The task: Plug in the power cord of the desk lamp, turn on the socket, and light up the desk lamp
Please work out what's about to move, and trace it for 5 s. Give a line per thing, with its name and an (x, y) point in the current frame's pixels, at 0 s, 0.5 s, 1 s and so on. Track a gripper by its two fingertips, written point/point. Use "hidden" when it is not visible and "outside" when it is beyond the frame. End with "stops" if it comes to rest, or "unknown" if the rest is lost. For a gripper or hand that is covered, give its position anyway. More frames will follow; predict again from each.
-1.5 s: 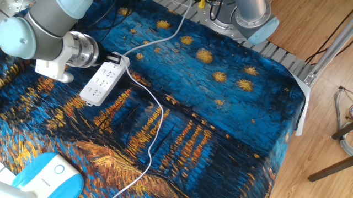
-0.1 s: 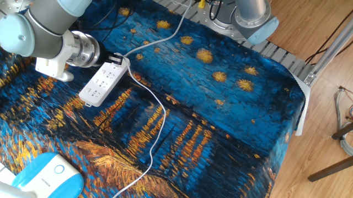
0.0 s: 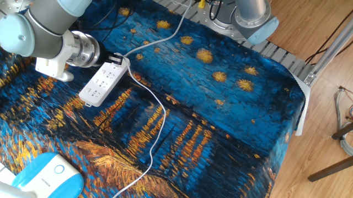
gripper: (118, 60)/(118, 60) (116, 60)/(115, 59) (115, 61)/(115, 61) (117, 61)/(116, 61) (118, 63)/(117, 63) (117, 66)/(117, 66) (118, 68)/(118, 68) (118, 69)/(118, 68) (118, 69)/(118, 69) (119, 71)/(118, 71) (125, 75)/(114, 70)

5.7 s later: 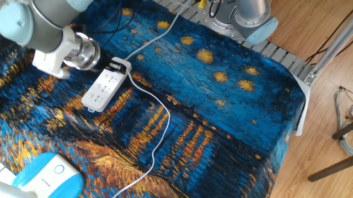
gripper: (124, 72)/(114, 69) (124, 68)/(114, 64) (109, 70)/(104, 68) (100, 67)/(100, 67) (103, 67)/(102, 67) (104, 66)/(104, 66) (107, 65)/(107, 65) (112, 61)/(112, 60) (114, 64)/(114, 63) (115, 66)/(115, 66) (115, 67)/(115, 67)

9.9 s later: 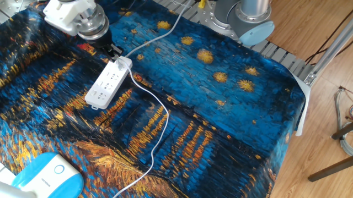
gripper: (114, 60)/(114, 60) (110, 63)/(109, 63) (107, 72)/(107, 72) (110, 87)/(110, 87) (111, 95)/(110, 95) (113, 95)/(113, 95) (102, 112)/(102, 112) (96, 123)/(96, 122) (94, 130)/(94, 130) (80, 145)/(80, 145) (72, 156)/(72, 156)

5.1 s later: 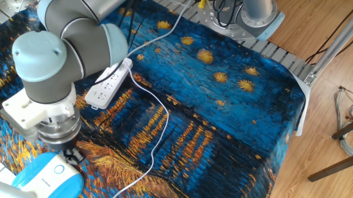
gripper: (69, 160)/(69, 160) (64, 167)/(64, 167) (59, 169)/(59, 168) (59, 168)/(59, 168) (63, 168)/(62, 167) (62, 168)/(62, 167) (61, 167)/(61, 167) (62, 166)/(62, 166) (64, 164)/(63, 163) (61, 163)/(60, 163) (53, 169)/(53, 169)

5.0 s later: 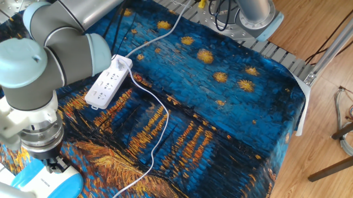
gripper: (53, 169)/(53, 169) (54, 172)/(54, 172) (57, 172)/(56, 172) (55, 171)/(55, 171) (55, 173)/(55, 173) (54, 174)/(54, 173) (55, 172)/(55, 172) (58, 170)/(57, 170) (62, 166)/(62, 166) (62, 163)/(62, 162) (73, 153)/(72, 153)

